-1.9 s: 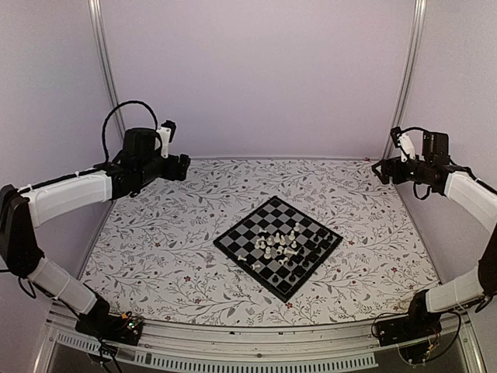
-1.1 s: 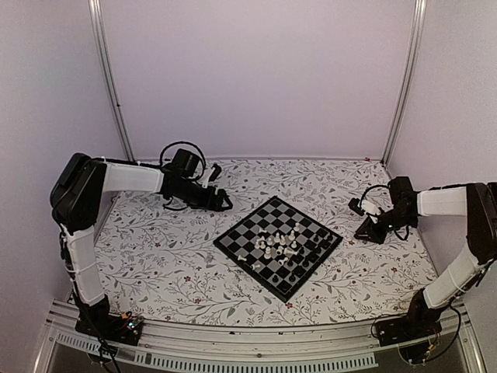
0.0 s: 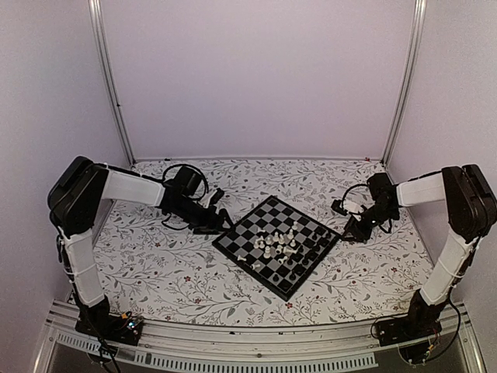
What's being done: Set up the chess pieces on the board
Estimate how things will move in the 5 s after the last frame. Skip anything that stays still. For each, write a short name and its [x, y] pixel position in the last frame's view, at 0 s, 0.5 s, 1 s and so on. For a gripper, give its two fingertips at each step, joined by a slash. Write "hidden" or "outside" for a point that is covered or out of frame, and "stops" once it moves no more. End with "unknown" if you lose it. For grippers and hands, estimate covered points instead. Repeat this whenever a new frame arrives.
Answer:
black and grey chessboard: [276, 246] [280, 244] [287, 244] [291, 245] stops
white pawn: [256, 244] [263, 248] [275, 254] [281, 258] [281, 260] [281, 260] [281, 260] [281, 260] hidden hidden hidden
white pawn: [241, 259] [254, 263] [261, 262] [275, 262] [283, 262] [283, 260] [283, 260] [284, 262] [286, 267] [284, 269] [279, 271]
white pawn: [256, 267] [267, 266] [277, 270] [281, 275] stops
robot's left gripper: [218, 233]/[235, 230] [219, 246]/[237, 244] [235, 266]/[252, 269] [236, 276]/[254, 282] [243, 230]/[257, 240] [273, 241]/[282, 250] [276, 246]/[284, 255] [278, 252]/[284, 260] [280, 254]/[282, 256] [268, 212]/[269, 213] [263, 203]/[265, 204]
robot's right gripper: [343, 238]/[347, 230] [337, 227]/[342, 219] [336, 225]/[340, 217] [337, 225]/[342, 216] [345, 205]/[352, 197] [343, 210]/[349, 202] [342, 212]/[349, 204] [342, 215]/[348, 207] stops

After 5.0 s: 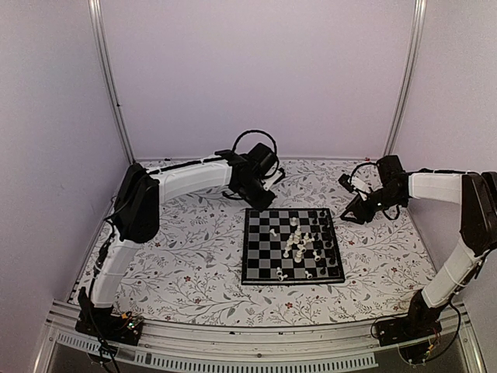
white rook: [294, 221] [294, 221] [294, 221] [294, 221] [294, 221] [294, 221] [294, 221] [294, 221] [290, 216] [264, 252] [256, 263]
white pawn: [279, 271] [273, 270] [270, 267] [267, 264] [267, 261] [268, 262] [268, 264] [268, 264] [268, 264] [268, 264] hidden
robot's left gripper: [263, 204]/[264, 205] [262, 210]/[263, 211] [261, 211]/[264, 214] [255, 204]/[266, 212] [268, 228]/[275, 237] [255, 236]/[264, 246] [229, 166]/[243, 172] [219, 169]/[233, 174] [218, 165]/[232, 171] stops
robot's right gripper: [342, 217]/[348, 209] [342, 219]/[347, 211] [341, 221]/[347, 213] [341, 223]/[346, 215] [337, 224]/[342, 216] [311, 200]/[314, 193] [294, 218]/[297, 212] [293, 220]/[295, 217] [290, 215]/[291, 213] [264, 250]/[264, 247] [253, 269]/[253, 266]

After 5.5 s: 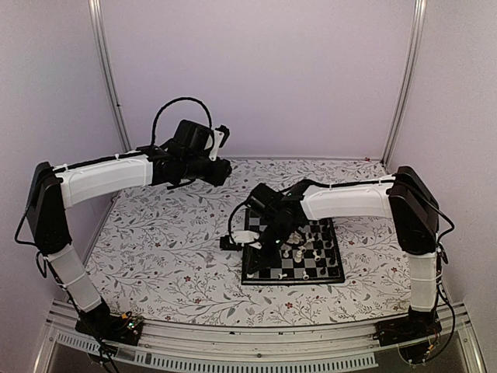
white pawn: hidden hidden hidden [268, 264] [268, 264] [268, 264] [268, 264] [270, 242] [266, 232] [266, 232] hidden
robot's left gripper: [215, 165]/[230, 171] [215, 165]/[230, 171] [215, 167]/[230, 172] [215, 168]/[230, 174] [216, 169]/[231, 175] [216, 169]/[231, 175] [220, 173]/[235, 180] [228, 199]/[240, 202] [250, 222]/[257, 221] [261, 229]/[267, 228] [264, 231]/[268, 231]
robot's right gripper: [249, 272]/[249, 269] [249, 271]/[249, 268] [252, 272]/[252, 262] [270, 264]/[270, 254] [272, 265]/[272, 256] [271, 266]/[271, 260] [270, 266]/[270, 264] [276, 240]/[276, 238] [271, 233]/[271, 231] stops

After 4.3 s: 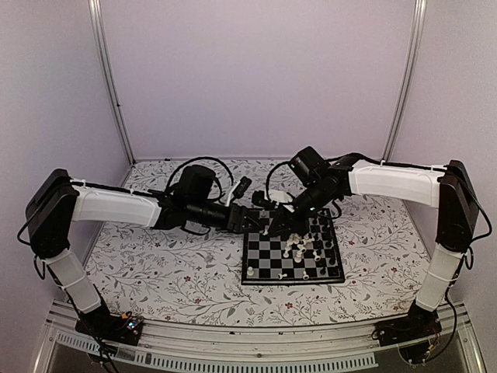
white pawn: [266, 232] hidden hidden hidden [272, 180] [275, 180] [276, 179] [277, 180] [267, 200] [261, 242] [263, 264]
robot's left gripper: [258, 228]/[265, 228] [263, 231]/[269, 231] [266, 232]/[268, 232] [268, 214]/[270, 214] [267, 179]/[269, 178] [270, 180]/[272, 179] [272, 180]/[273, 179] [272, 180]/[274, 179] [224, 129]/[236, 128] [187, 145]/[200, 143] [188, 145]/[201, 143]
robot's right gripper: [271, 234]/[271, 232] [271, 233]/[271, 232] [271, 234]/[271, 232] [285, 194]/[288, 186] [287, 169]/[286, 170] [281, 173]/[279, 174] [278, 178]/[277, 179] [277, 179]/[277, 180] [271, 194]/[272, 193] [262, 249]/[262, 248] [265, 263]/[265, 262]

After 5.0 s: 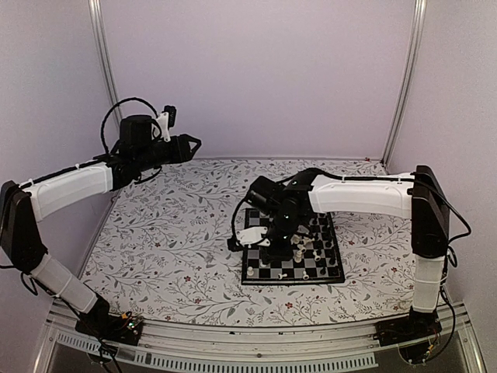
white pawn: [282, 276] [282, 276] [282, 276] [282, 276] [282, 276] [282, 276] hidden hidden hidden hidden [294, 198]
robot's left gripper: [188, 145]/[201, 143] [189, 145]/[201, 143] [189, 146]/[200, 144] [190, 148]/[202, 145] [204, 147]/[216, 148] [268, 227]/[273, 239] [279, 262]/[281, 272] [279, 273]/[281, 281] [279, 275]/[280, 281] [287, 256]/[288, 260] [286, 200]/[290, 204]
robot's right gripper: [265, 262]/[265, 261] [264, 269]/[264, 268] [266, 273]/[266, 270] [266, 276]/[265, 267] [279, 267]/[278, 254] [340, 205]/[345, 195] [337, 202]/[342, 193] [336, 203]/[341, 194] [336, 204]/[341, 195] [335, 184]/[340, 176] [302, 174]/[301, 172]

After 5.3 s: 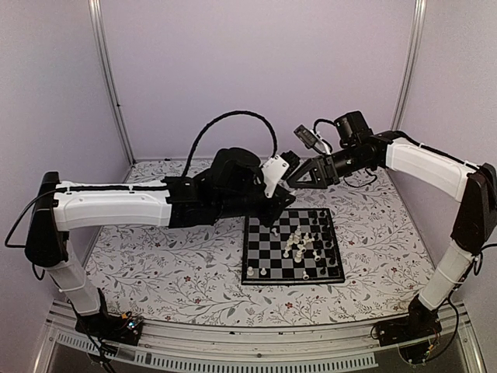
white pawn: [294, 192] [290, 189] [285, 192] [280, 196] [275, 210] [271, 231] [266, 252] [264, 262] stops
robot's left gripper: [288, 194]/[292, 198] [285, 192]/[289, 195] [284, 192]/[289, 195] [252, 171]/[268, 185] [193, 145]/[211, 151] [194, 149]/[213, 155] [194, 149]/[213, 155] [195, 149]/[213, 154] [215, 155]/[230, 162] [256, 211]/[262, 219] [277, 223]/[279, 232]
robot's right gripper: [291, 185]/[289, 183] [290, 186]/[289, 185] [289, 187]/[289, 186] [288, 187]/[288, 186] [263, 228]/[263, 226] [260, 255]/[260, 253] [262, 259]/[262, 258] [262, 262]/[262, 257] [265, 244]/[266, 231] [310, 222]/[314, 212] [314, 214]/[318, 204]

